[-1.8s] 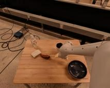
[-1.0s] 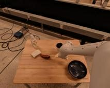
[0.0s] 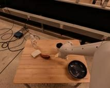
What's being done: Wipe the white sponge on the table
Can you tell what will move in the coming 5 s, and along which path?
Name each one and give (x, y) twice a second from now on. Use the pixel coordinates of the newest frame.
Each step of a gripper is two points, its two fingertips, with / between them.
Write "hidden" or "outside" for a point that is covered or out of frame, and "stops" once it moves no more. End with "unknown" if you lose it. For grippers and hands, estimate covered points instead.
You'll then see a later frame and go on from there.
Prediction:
robot's right gripper: (56, 58)/(67, 60) (56, 58)/(67, 60) (56, 58)/(67, 60) (56, 58)/(67, 60) (53, 58)/(63, 59) (46, 57)/(56, 54) (39, 57)/(50, 52) (34, 57)/(44, 51) (31, 57)/(40, 50) (31, 56)/(39, 49) (32, 55)/(40, 49)

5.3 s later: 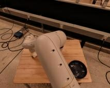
white sponge: (36, 54) (36, 54) (37, 54) (37, 54) (38, 53) (38, 54) (36, 56) (37, 59) (41, 59) (45, 57) (44, 54)
reddish-brown oblong item: hidden hidden hidden hidden hidden hidden hidden (45, 57) (46, 58) (48, 58) (48, 58)
robot's right gripper: (32, 56)/(40, 50) (32, 58)/(40, 52) (35, 55)/(38, 54) (38, 54)/(38, 54) (39, 54)/(40, 54) (37, 56)/(37, 56) (34, 59)/(35, 59) (35, 63)/(36, 62) (42, 62)/(43, 62) (46, 58)/(46, 58) (44, 55)/(45, 54)

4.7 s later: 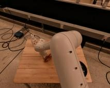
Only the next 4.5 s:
white sponge: (45, 56) (43, 52) (40, 53) (36, 54) (38, 56) (42, 58) (45, 56) (45, 53) (43, 52) (43, 52)
robot's right gripper: (46, 57)/(46, 56) (43, 54)/(44, 54) (39, 53)/(40, 53) (36, 56)/(37, 56) (37, 60)/(38, 60) (44, 60)/(44, 59) (47, 57)/(47, 57) (43, 55)/(48, 53) (39, 55)/(48, 50) (38, 55)/(47, 50)

